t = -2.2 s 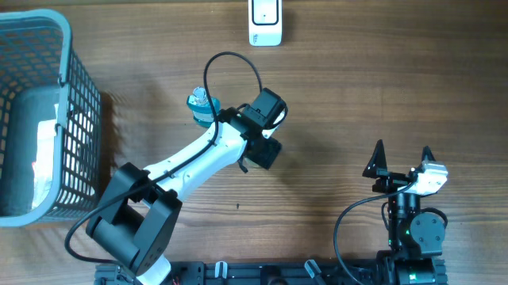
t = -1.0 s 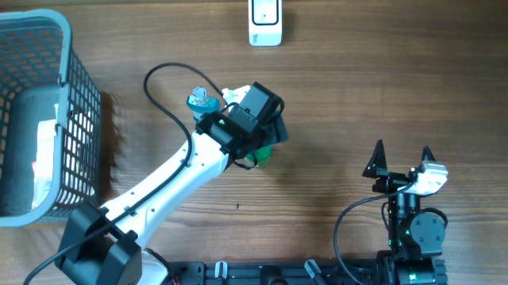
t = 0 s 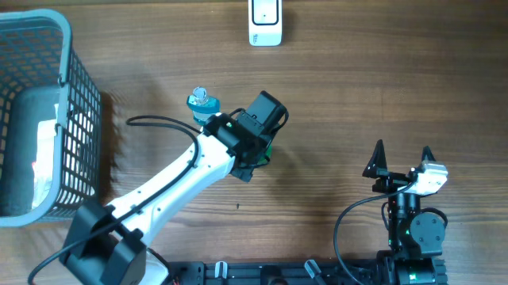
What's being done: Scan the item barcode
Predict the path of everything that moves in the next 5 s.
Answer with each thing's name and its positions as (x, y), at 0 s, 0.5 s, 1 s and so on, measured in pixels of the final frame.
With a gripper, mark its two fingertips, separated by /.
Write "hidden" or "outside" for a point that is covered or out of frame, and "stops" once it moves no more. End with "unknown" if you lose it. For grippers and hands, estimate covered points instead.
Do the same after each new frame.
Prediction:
green-lidded jar: (259, 153) (259, 153) (258, 153) (254, 157) (252, 163) (253, 160) (254, 152) (253, 143) (252, 140) stops
robot's left gripper: (245, 165)/(266, 131) (243, 163)/(260, 129) (252, 165)/(267, 132) (250, 167)/(259, 147) (243, 172)/(260, 154) (242, 162)/(266, 155) (242, 152)/(266, 150) (240, 132)/(265, 133) (228, 131)/(266, 134) (159, 73)/(219, 72) outside

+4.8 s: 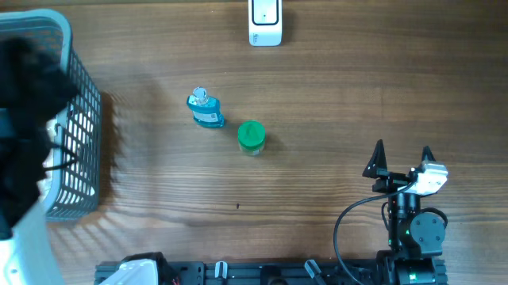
white and brown food pouch: (56, 162) (56, 162) (56, 162) (59, 162) (63, 162) (63, 162) (63, 162) (63, 162) (63, 162) (63, 161) (64, 151)
grey plastic basket: (41, 117) (41, 117) (41, 117) (45, 116) (52, 118) stops
small black, red and white packet: (68, 128) (68, 128) (68, 128) (72, 127) (79, 128) stops
robot's left gripper: outside/(37, 70) outside outside/(9, 106) (40, 160)/(76, 133) (46, 164)/(86, 145) (46, 155)/(88, 151) (53, 153)/(93, 152) (59, 157)/(98, 156) (61, 164)/(96, 163) (78, 164)/(78, 164) (79, 158)/(79, 158)

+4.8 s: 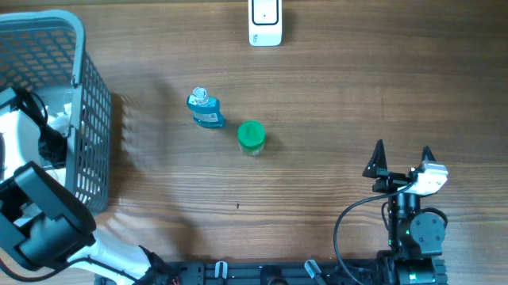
white and brown food pouch: (63, 160) (67, 137) (57, 99) (66, 66) (123, 57) (190, 69) (247, 85) (304, 101) (328, 119) (329, 130) (328, 135)
robot's left gripper: (78, 164)/(78, 164) (77, 137)/(77, 137) (64, 101)/(64, 101) (56, 53)/(56, 53) (107, 52)/(107, 52) (224, 65)/(224, 65) (308, 79)/(308, 79) (324, 98)/(324, 98) (323, 112)/(323, 112) (330, 126)/(331, 126) (324, 115)/(337, 120)

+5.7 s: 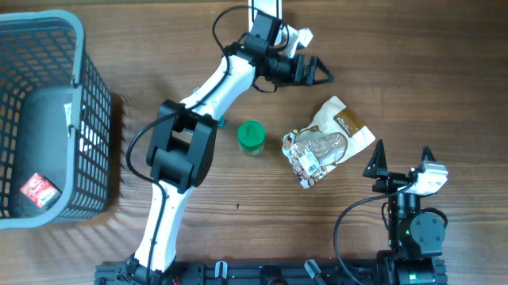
small black, red and white packet: (79, 128) (79, 128) (79, 128) (79, 128) (79, 128) (81, 128) (81, 129) (80, 131) (78, 132) (75, 131) (66, 123)
robot's left gripper: (311, 78)/(333, 78) (247, 15)/(293, 24) (1, 76)/(57, 40) outside/(12, 92) (28, 141)/(65, 113) (52, 134)/(85, 110) (55, 138)/(85, 113) (65, 145)/(92, 121) (69, 136)/(76, 130) (63, 133)/(63, 133) (60, 132)/(60, 132)

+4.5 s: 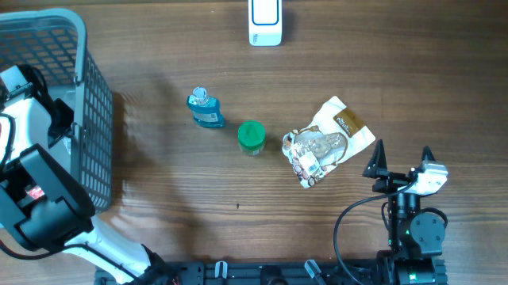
small black, red and white packet: (75, 131) (66, 123) (57, 71) (180, 84) (249, 116) (273, 137) (280, 137) stops
robot's left gripper: (63, 133)/(63, 133) (60, 132)/(60, 132) (32, 69)/(32, 69) (184, 79)/(185, 79) (248, 111)/(248, 111) (269, 118)/(269, 118) (278, 118)/(278, 118) (281, 128)/(289, 131) (270, 96)/(310, 109) (40, 84)/(97, 51) (5, 119)/(36, 73)

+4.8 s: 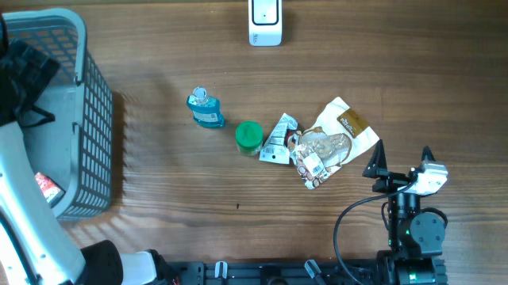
small red pack: (43, 190) hidden hidden (43, 190) hidden hidden hidden hidden (53, 146) stops
robot's left gripper: (0, 114)/(37, 68) (33, 166)/(40, 120) (33, 197)/(7, 161) (44, 195)/(15, 165) (55, 195)/(31, 166) (59, 207)/(37, 186) (61, 206)/(44, 186) (65, 199)/(53, 178) (72, 159)/(58, 135) (58, 122)/(32, 86) (49, 165)/(41, 125)

